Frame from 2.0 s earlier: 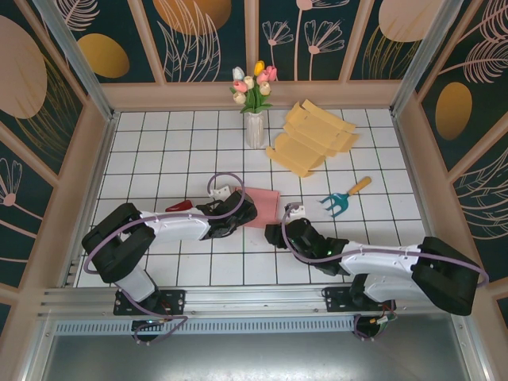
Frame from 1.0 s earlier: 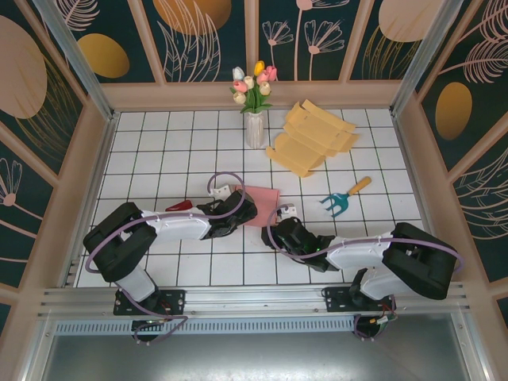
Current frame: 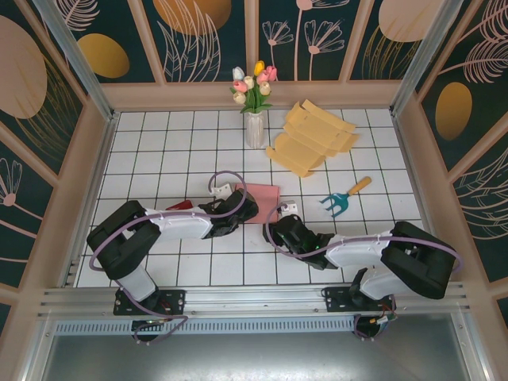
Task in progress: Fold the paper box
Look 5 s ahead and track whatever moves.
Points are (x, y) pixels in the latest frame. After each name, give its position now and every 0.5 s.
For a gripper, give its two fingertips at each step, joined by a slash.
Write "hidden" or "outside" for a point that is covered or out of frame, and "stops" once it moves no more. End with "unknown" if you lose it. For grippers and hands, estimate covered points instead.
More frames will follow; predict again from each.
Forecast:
robot's right gripper: (267, 224)/(278, 223) (267, 220)/(279, 219) (270, 219)/(282, 219) (268, 220)/(278, 220) (268, 218)/(277, 218) (271, 217)/(280, 217) (272, 217)/(280, 217) (274, 216)/(281, 216) (275, 216)/(283, 216) (277, 215)/(287, 215) (280, 215)/(290, 215)

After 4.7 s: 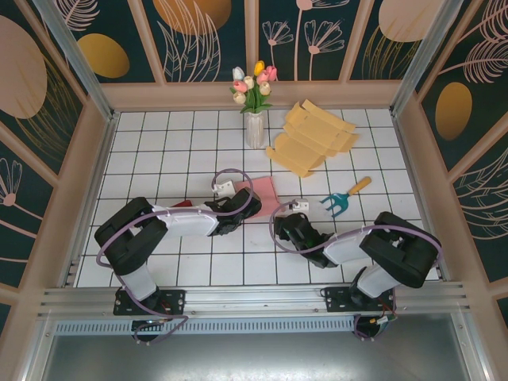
pink paper box: (256, 198) (257, 198) (258, 197) (250, 205) (247, 205) (243, 206) stops
robot's left gripper: (227, 210)/(248, 202) (228, 210)/(248, 201) (229, 207)/(249, 200) (222, 206)/(243, 206) (220, 205)/(242, 206) (211, 211)/(235, 199) (217, 221)/(240, 206) (218, 220)/(240, 204) (217, 220)/(236, 206) (213, 219)/(232, 203) (212, 216)/(232, 198)
robot's right gripper: (280, 218)/(290, 218) (281, 212)/(291, 213) (287, 206)/(297, 206) (276, 192)/(289, 192) (268, 197)/(279, 196) (265, 199)/(276, 199) stops

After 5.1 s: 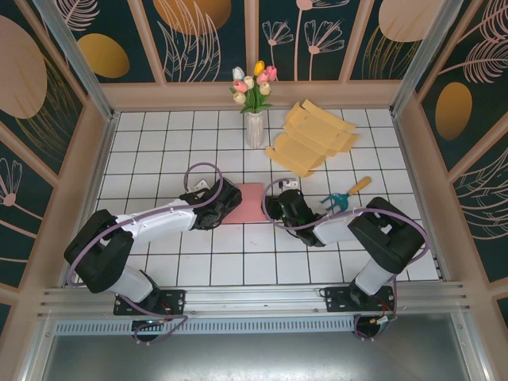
robot's right gripper: (266, 199)/(276, 199) (265, 199)/(275, 199) (265, 199)/(275, 199) (265, 199)/(276, 199) (259, 211)/(270, 209) (261, 211)/(272, 210) (260, 213)/(271, 212) (259, 215)/(271, 214) (257, 214)/(268, 214) (254, 217)/(264, 216) (253, 216)/(264, 215)

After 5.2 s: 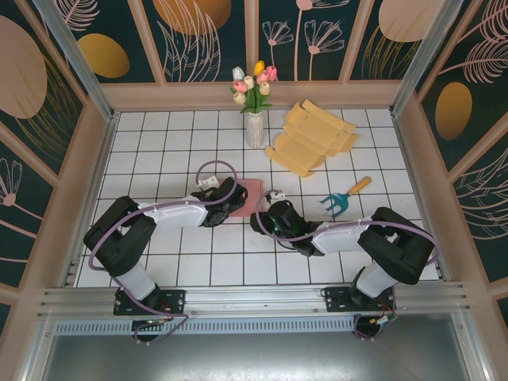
robot's right gripper: (253, 216)/(263, 215) (254, 216)/(262, 215) (254, 216)/(262, 215) (256, 215)/(263, 213) (255, 215)/(263, 214) (254, 214)/(262, 213) (256, 208)/(266, 206) (259, 205)/(271, 205) (253, 204)/(261, 204) stops

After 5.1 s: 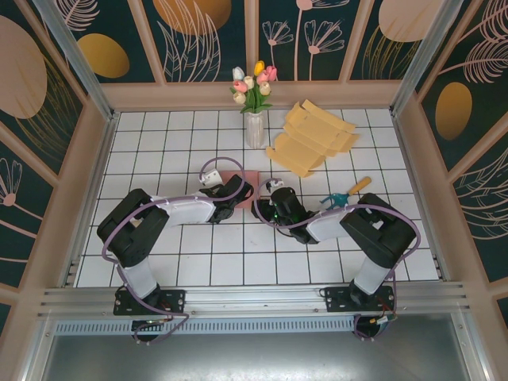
pink paper box: (238, 189) (239, 189) (239, 189) (239, 189) (239, 187) (239, 185) (236, 181) (235, 179) (235, 182) (236, 188) (238, 192)
robot's left gripper: (211, 201)/(231, 190) (211, 201)/(231, 190) (211, 201)/(231, 189) (210, 200)/(231, 189) (211, 199)/(231, 188) (211, 198)/(231, 186) (210, 196)/(230, 184) (211, 195)/(230, 183) (212, 199)/(233, 189) (215, 207)/(239, 203) (212, 186)/(235, 185)
robot's right gripper: (254, 203)/(261, 202) (254, 202)/(261, 202) (255, 202)/(261, 201) (256, 202)/(262, 201) (260, 204)/(266, 202) (258, 202)/(265, 200) (257, 195)/(265, 194) (252, 185)/(260, 185) (252, 187)/(260, 187) (260, 191)/(261, 191) (259, 187)/(261, 187)

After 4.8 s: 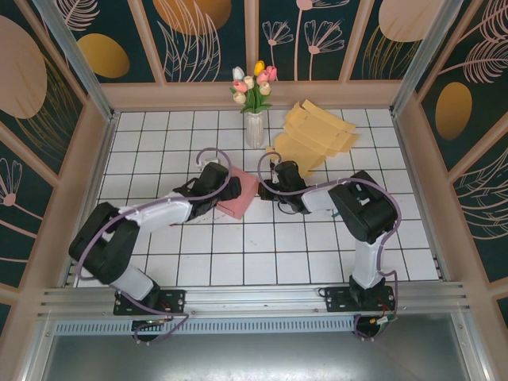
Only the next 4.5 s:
pink paper box: (237, 192) (240, 192) (242, 196) (244, 198) (242, 198) (240, 203) (241, 202) (244, 199) (247, 196) (239, 184)
robot's left gripper: (211, 188)/(234, 184) (224, 182)/(244, 183) (230, 188)/(251, 189) (214, 200)/(237, 198) (222, 207)/(242, 205) (216, 210)/(236, 204) (210, 203)/(229, 197) (212, 223)/(229, 216) (226, 216)/(241, 208) (215, 183)/(232, 173)
robot's right gripper: (260, 188)/(262, 188) (258, 186)/(259, 186) (263, 191)/(265, 192) (270, 214)/(272, 214) (251, 216)/(252, 216) (247, 222)/(249, 222) (265, 195)/(274, 194) (251, 180)/(261, 176) (250, 184)/(259, 180) (253, 177)/(262, 176)

